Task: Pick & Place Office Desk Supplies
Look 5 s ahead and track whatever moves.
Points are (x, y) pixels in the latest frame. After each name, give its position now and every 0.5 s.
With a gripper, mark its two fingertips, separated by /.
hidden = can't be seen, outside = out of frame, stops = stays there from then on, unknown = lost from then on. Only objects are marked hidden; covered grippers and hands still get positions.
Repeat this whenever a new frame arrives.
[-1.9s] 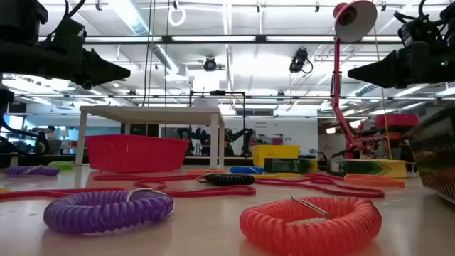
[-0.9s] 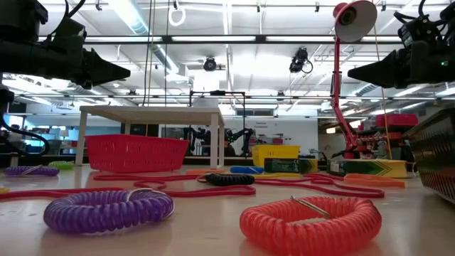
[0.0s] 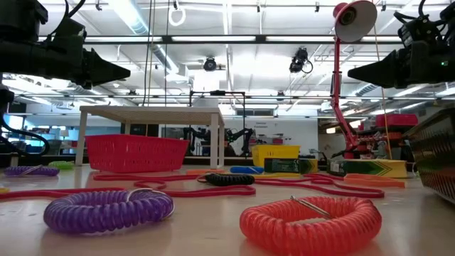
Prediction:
red plastic basket: (136, 153) (136, 153) (136, 153) (136, 153) (136, 153) (136, 153) (136, 153) (136, 153) (136, 153) (133, 150) (138, 78)
robot's left gripper: (130, 75)/(130, 74) (130, 75)/(130, 74) (130, 72)/(130, 70) (130, 41)/(129, 37) (130, 86)/(130, 86) (134, 102)/(137, 97) (127, 112)/(133, 110) (102, 134)/(109, 133) (107, 142)/(112, 141) (103, 138)/(104, 137) (113, 61)/(114, 60)

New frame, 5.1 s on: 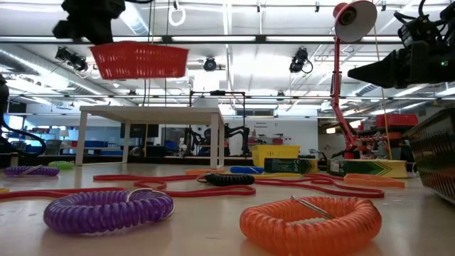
red plastic basket: (139, 60) (133, 76) (130, 90) (127, 95) (125, 96) stops
robot's left gripper: (111, 54)/(112, 54) (115, 66)/(116, 66) (110, 79)/(111, 78) (106, 87)/(108, 86) (101, 90)/(104, 90) (100, 90)/(105, 89) (111, 68)/(117, 67) (149, 82)/(149, 82) (148, 90)/(148, 90) (149, 81)/(150, 81) (200, 49)/(200, 48)

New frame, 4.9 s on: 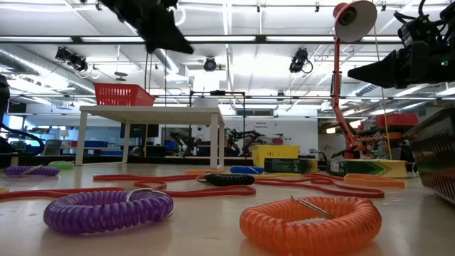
black plastic basket: (445, 155) (445, 155) (445, 155) (445, 155) (445, 155) (445, 155) (445, 155) (447, 156) (451, 161) (449, 158) (407, 137)
robot's left gripper: (195, 51)/(195, 51) (190, 60)/(190, 59) (166, 71)/(166, 71) (162, 78)/(161, 78) (162, 78)/(162, 77) (162, 80)/(162, 79) (162, 80)/(162, 79) (162, 80)/(162, 80) (162, 74)/(162, 74) (161, 78)/(161, 77) (158, 63)/(158, 63)
robot's right gripper: (348, 75)/(348, 76) (348, 75)/(348, 76) (348, 76)/(348, 76) (348, 74)/(348, 75) (352, 43)/(351, 46) (348, 89)/(348, 90) (398, 122)/(398, 123) (449, 139)/(441, 147) outside/(451, 155) outside (437, 106)/(434, 109)

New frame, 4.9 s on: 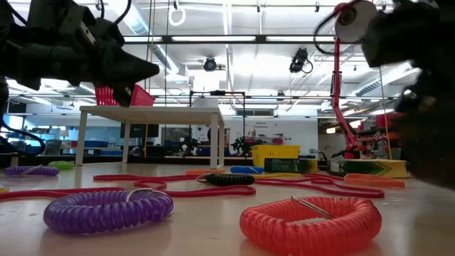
black plastic basket: (441, 146) (272, 99) (171, 107) (155, 130) (140, 153) (140, 153) (140, 153) (140, 153) (140, 153) (140, 153) (149, 131)
robot's left gripper: (158, 69)/(158, 69) (149, 57)/(149, 57) (132, 70)/(132, 69) (130, 73)/(130, 73) (130, 70)/(130, 69) (130, 74)/(130, 74) (140, 81)/(140, 80) (151, 86)/(148, 81) (134, 119)/(123, 115) (129, 140)/(123, 140) (135, 119)/(134, 119)
robot's right gripper: outside (267, 65)/(267, 66) (180, 112)/(180, 112) (169, 135)/(169, 135) (172, 111)/(174, 110) (198, 92)/(198, 92) (250, 89)/(250, 89) (261, 99)/(261, 99) (264, 96)/(264, 96) stops

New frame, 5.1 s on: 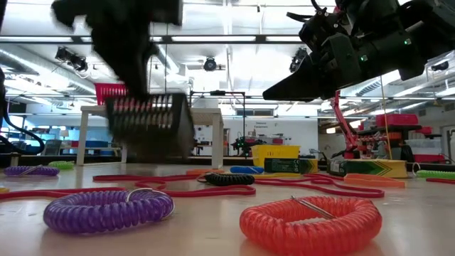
black plastic basket: (151, 126) (172, 83) (181, 67) (174, 85) (171, 90) (170, 92) (169, 94) (167, 95) stops
robot's left gripper: (146, 97)/(145, 97) (181, 14)/(181, 13) (181, 50)/(180, 50) (172, 71)/(172, 71) (170, 77)/(170, 78) (169, 87)/(169, 87) (170, 86)/(170, 86) (165, 87)/(164, 87) (165, 87)/(164, 87) (166, 85)/(165, 86) (163, 84)/(161, 86)
robot's right gripper: (264, 96)/(264, 96) (264, 96)/(264, 96) (264, 95)/(264, 96) (268, 88)/(267, 88) stops

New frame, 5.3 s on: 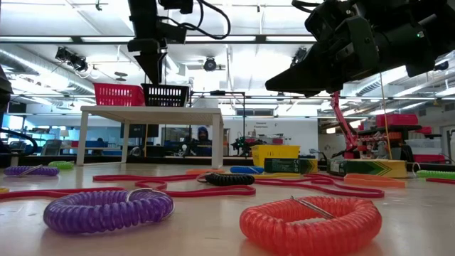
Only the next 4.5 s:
robot's left gripper: (159, 82)/(156, 84) (156, 62)/(157, 63) (146, 77)/(158, 77) (136, 83)/(150, 85) (140, 94)/(152, 96) (143, 96)/(149, 97) (142, 96)/(148, 97) (143, 93)/(152, 95) (173, 68)/(172, 66) (181, 77)/(180, 77)

